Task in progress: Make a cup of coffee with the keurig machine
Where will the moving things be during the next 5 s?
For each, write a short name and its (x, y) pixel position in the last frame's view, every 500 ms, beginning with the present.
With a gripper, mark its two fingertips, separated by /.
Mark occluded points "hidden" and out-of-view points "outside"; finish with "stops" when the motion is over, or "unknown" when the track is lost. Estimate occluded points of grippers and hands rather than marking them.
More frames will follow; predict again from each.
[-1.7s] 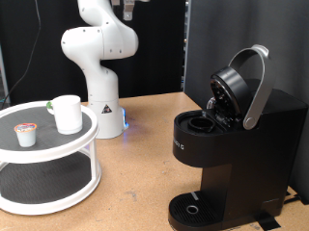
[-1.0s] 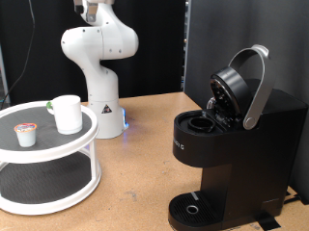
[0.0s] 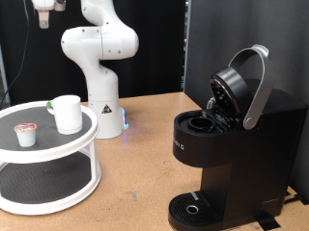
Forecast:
white robot gripper: (44, 27)/(48, 20) (30, 42)/(35, 33) (18, 55)/(24, 45) (16, 65)/(22, 54) (17, 78)/(23, 66) (19, 84)/(24, 71) (21, 88)/(26, 76) (29, 100)/(33, 87) (27, 113)/(31, 99) (25, 124)/(29, 108) (27, 133)/(31, 116)

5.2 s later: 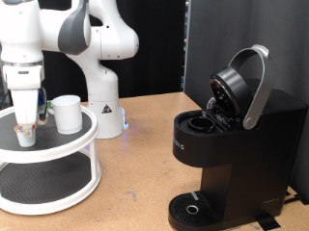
white coffee pod with orange-rimmed lid: (26, 135) (26, 134) (26, 133) (29, 124) (32, 106) (39, 93) (67, 91) (90, 90) (121, 81) (143, 74) (159, 73)
white robot gripper: (28, 136)/(31, 119) (29, 136)/(31, 125) (29, 135)/(30, 127) (32, 126)/(33, 117) (36, 108)/(36, 100) (44, 94)/(44, 87) (71, 92)/(70, 85) (94, 90)/(92, 84) (124, 80)/(119, 74) (148, 73)/(141, 68) (165, 71)/(156, 66)

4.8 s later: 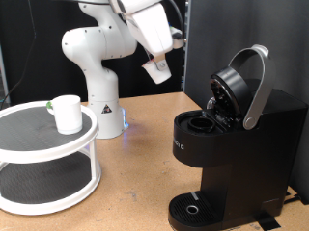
white coffee pod with orange-rimmed lid: (157, 70) (162, 77) (169, 82) (182, 83) (194, 89) (198, 95) (198, 102) (197, 107) (195, 110) (194, 111) (196, 112)
white robot gripper: (163, 68)/(154, 64) (168, 76)/(159, 71) (176, 81)/(166, 75) (190, 83)/(178, 76) (202, 89)/(190, 81) (206, 96)/(193, 88) (206, 103)/(193, 94) (205, 108)/(192, 99) (203, 112)/(190, 103) stops

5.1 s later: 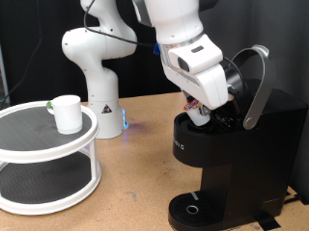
white coffee pod with orange-rimmed lid: (197, 112) (195, 113) (197, 117) (199, 120) stops
white robot gripper: (205, 114)/(192, 104) (203, 115)/(190, 105) (205, 119)/(192, 109) (207, 123)/(194, 112) (210, 131)/(188, 111) (215, 126)/(192, 106) (217, 115)/(194, 96) (220, 105)/(196, 88) (215, 112)/(193, 93) (210, 118)/(189, 99) (211, 125)/(190, 105)

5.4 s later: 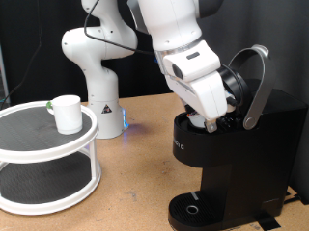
white coffee pod with orange-rimmed lid: (199, 119) (199, 120) (199, 121) (201, 120) (203, 120) (204, 121) (203, 124) stops
white robot gripper: (212, 130)/(190, 111) (213, 132)/(191, 113) (213, 134)/(192, 115) (222, 137)/(200, 117) (231, 140)/(207, 118) (231, 132)/(207, 111) (225, 118)/(201, 98) (219, 104)/(195, 86) (212, 90)/(189, 73) (206, 77)/(183, 61) (208, 52)/(185, 41)

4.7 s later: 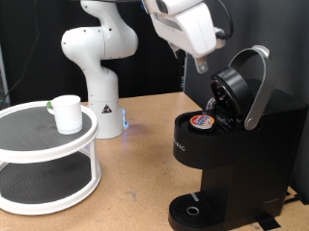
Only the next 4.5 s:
white robot gripper: (203, 71)/(181, 56) (212, 39)/(188, 30) (198, 26)/(174, 17) (200, 24)/(176, 16) (242, 19)/(215, 13) (255, 26)/(226, 19) (263, 37)/(234, 29) (265, 37)/(249, 32) (267, 38)/(260, 35) (270, 42)/(267, 41)

